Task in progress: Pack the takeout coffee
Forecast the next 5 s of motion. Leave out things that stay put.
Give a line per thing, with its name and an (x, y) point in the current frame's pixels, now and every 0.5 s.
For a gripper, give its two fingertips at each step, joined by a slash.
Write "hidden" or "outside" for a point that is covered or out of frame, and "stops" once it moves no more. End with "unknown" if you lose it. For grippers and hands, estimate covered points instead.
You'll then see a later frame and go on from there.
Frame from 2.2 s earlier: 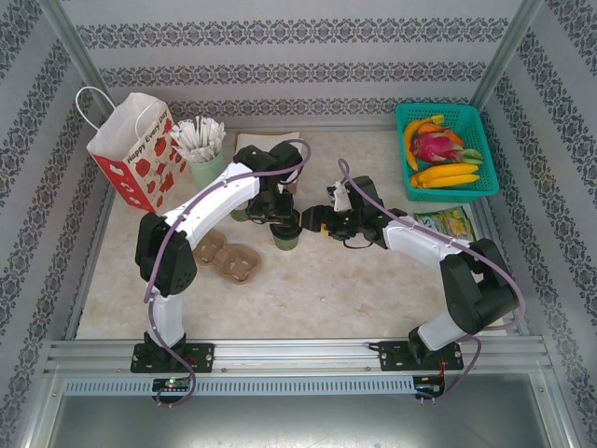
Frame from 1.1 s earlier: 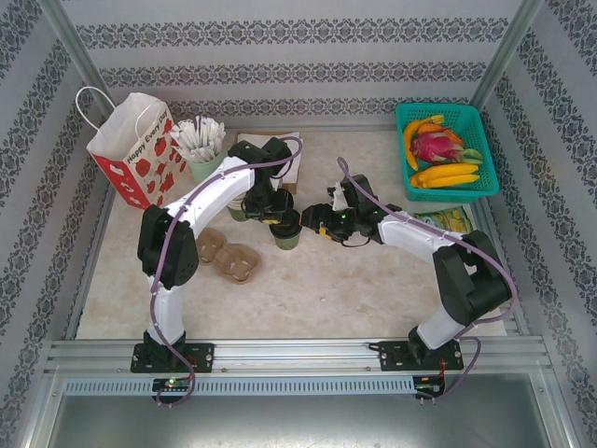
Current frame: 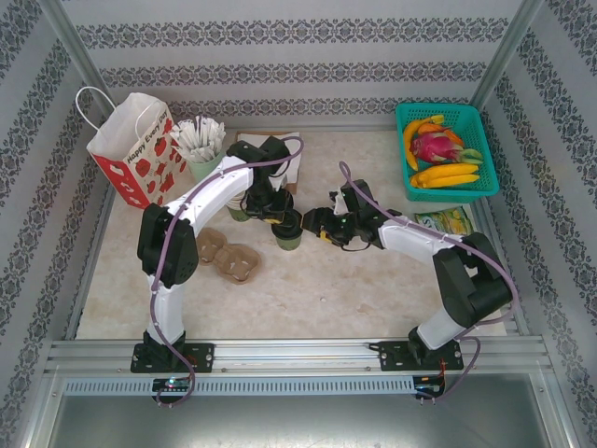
green coffee cup with black lid: (288, 231) (293, 236) (291, 239) (291, 241) (294, 241) (295, 241) (295, 241) (295, 244) (293, 248) stops
robot's left gripper: (276, 223)/(277, 223) (282, 227)/(282, 227) (280, 232)/(280, 232) (279, 232)/(281, 232) (277, 232)/(286, 233) (277, 229)/(289, 230) (274, 216)/(291, 217) (274, 219)/(291, 221) (271, 226)/(288, 227) (268, 222)/(287, 221) (277, 226)/(290, 229)
robot's right gripper: (302, 227)/(317, 235) (303, 213)/(318, 225) (300, 223)/(315, 234) (300, 221)/(319, 231) (304, 224)/(328, 231) (309, 231)/(333, 236) (299, 253)/(321, 246) (295, 254)/(319, 243) (300, 262)/(324, 251) (298, 250)/(320, 243) (297, 247)/(318, 250)

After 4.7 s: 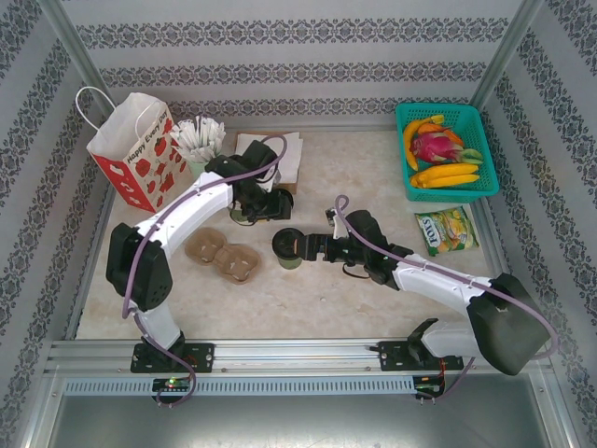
green coffee cup with black lid: (289, 249) (289, 249) (289, 249) (289, 249) (289, 249) (289, 249) (290, 249) (290, 248) (296, 243) (310, 218) (312, 192)
robot's left gripper: (270, 219)/(286, 218) (282, 230)/(294, 235) (283, 233)/(292, 237) (275, 220)/(296, 227) (219, 231)/(255, 228) (216, 250)/(250, 242) (225, 253)/(258, 244) (230, 256)/(263, 247) (229, 254)/(262, 245) (212, 248)/(245, 236) (194, 252)/(227, 236)
robot's right gripper: (296, 245)/(318, 245) (295, 248)/(315, 251) (295, 248)/(314, 251) (294, 245)/(315, 244) (287, 247)/(308, 231) (281, 250)/(301, 230) (281, 251)/(302, 231) (279, 251)/(298, 234) (287, 242)/(306, 230) (303, 215)/(324, 208) (305, 174)/(327, 172)

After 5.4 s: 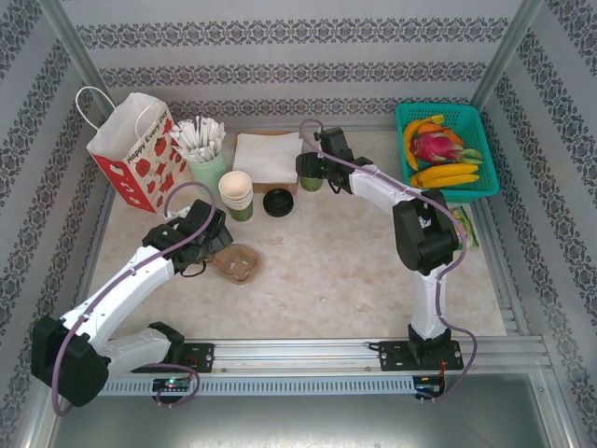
brown pulp cup carrier: (223, 256) (223, 256) (223, 256) (223, 256) (223, 256) (223, 256) (223, 256) (240, 259) (301, 261) stops
robot's left gripper: (188, 254)/(220, 237) (184, 258)/(215, 239) (182, 259)/(213, 240) (183, 260)/(213, 241) (183, 260)/(214, 241) (186, 263)/(216, 244) (206, 245)/(238, 240) (231, 261)/(262, 263) (293, 255)/(324, 264) (202, 204)/(238, 195) (115, 186)/(139, 155)
robot's right gripper: (303, 164)/(325, 164) (303, 163)/(324, 164) (304, 163)/(327, 164) (302, 165)/(328, 167) (300, 161)/(328, 163) (318, 151)/(350, 151) (348, 175)/(382, 178) (378, 177)/(408, 187) (365, 185)/(394, 193) (362, 186)/(389, 194) (352, 186)/(379, 193)

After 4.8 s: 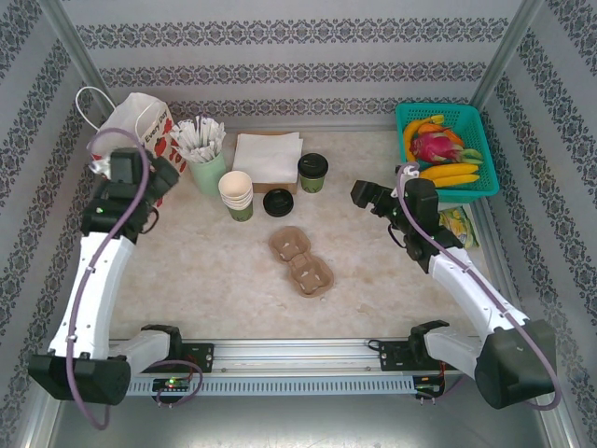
brown pulp cup carrier: (301, 261) (301, 261) (301, 261) (301, 261) (301, 261) (301, 261) (301, 261) (301, 261) (303, 259) (330, 253) (351, 250)
paper bag with red apple print: (139, 153) (139, 153) (139, 153) (138, 157) (138, 169) (143, 218) (172, 242) (201, 272) (217, 267) (241, 255) (263, 247)
robot's left gripper: (133, 196)/(163, 171) (105, 182)/(124, 149) (108, 182)/(120, 152) (109, 176)/(115, 164) (109, 175)/(109, 174) (100, 226)/(100, 225) (134, 268)/(134, 267) (157, 280)/(158, 279) (177, 277)/(177, 276) (208, 269)/(209, 268) (207, 251)/(233, 238)
robot's right gripper: (357, 185)/(383, 192) (354, 184)/(381, 190) (362, 183)/(389, 190) (362, 187)/(391, 192) (344, 201)/(373, 198) (317, 219)/(347, 213) (308, 226)/(336, 244) (287, 244)/(310, 267) (293, 251)/(309, 272) (326, 249)/(339, 263) (342, 239)/(365, 252)

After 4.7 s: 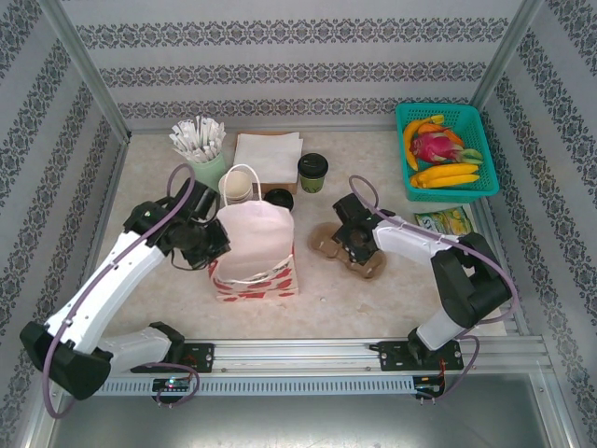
brown pulp cup carrier: (347, 250) (354, 249) (354, 249) (353, 249) (353, 249) (352, 249) (352, 249) (358, 246) (369, 203) (332, 174) (307, 191)
paper bag with red apple print: (254, 248) (270, 245) (270, 245) (268, 246) (266, 248) (263, 250) (262, 253) (264, 253) (266, 254) (272, 251) (275, 249)
robot's left gripper: (224, 253)/(225, 252) (192, 235)/(230, 229) (243, 198)/(264, 226) (255, 208)/(261, 222) (247, 219)/(247, 220) (230, 232)/(231, 233) (228, 231)/(229, 232) (229, 229)/(230, 230) (229, 227)/(230, 227) (237, 226)/(238, 226) (241, 224)/(242, 225)
robot's right gripper: (342, 241)/(357, 255) (341, 240)/(369, 251) (339, 235)/(371, 245) (337, 237)/(369, 245) (334, 241)/(366, 246) (336, 247)/(365, 254) (340, 249)/(361, 255) (352, 246)/(362, 249) (370, 205)/(380, 208) (328, 165)/(335, 165) (286, 189)/(291, 189)

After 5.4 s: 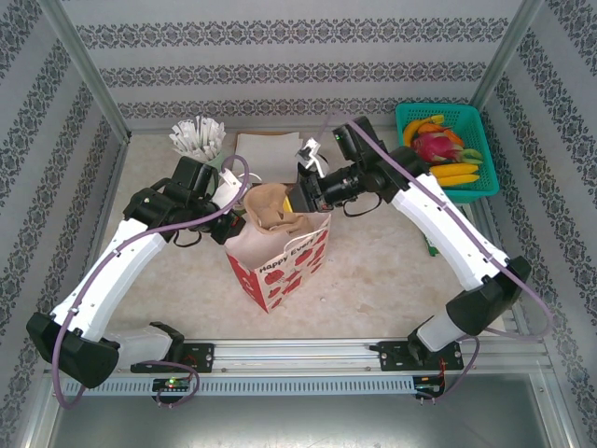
brown pulp cup carrier: (291, 213) (292, 223) (292, 231) (285, 240) (285, 245) (283, 246) (282, 245) (282, 245) (282, 245) (283, 250) (283, 251)
robot's left gripper: (243, 224)/(244, 225) (246, 222)/(247, 222) (245, 218)/(246, 218) (250, 214)/(250, 214) (250, 211)/(251, 211) (250, 212)/(263, 219) (252, 233)/(265, 261) (295, 250)/(297, 261) (303, 268)/(303, 275) (299, 266)/(298, 278) (205, 196)/(240, 220)
robot's right gripper: (285, 210)/(290, 210) (289, 223)/(297, 221) (291, 232)/(300, 229) (286, 240)/(294, 236) (286, 251)/(294, 245) (284, 247)/(292, 244) (283, 246)/(293, 242) (284, 247)/(293, 244) (284, 248)/(294, 246) (287, 251)/(297, 249) (287, 253)/(297, 250)

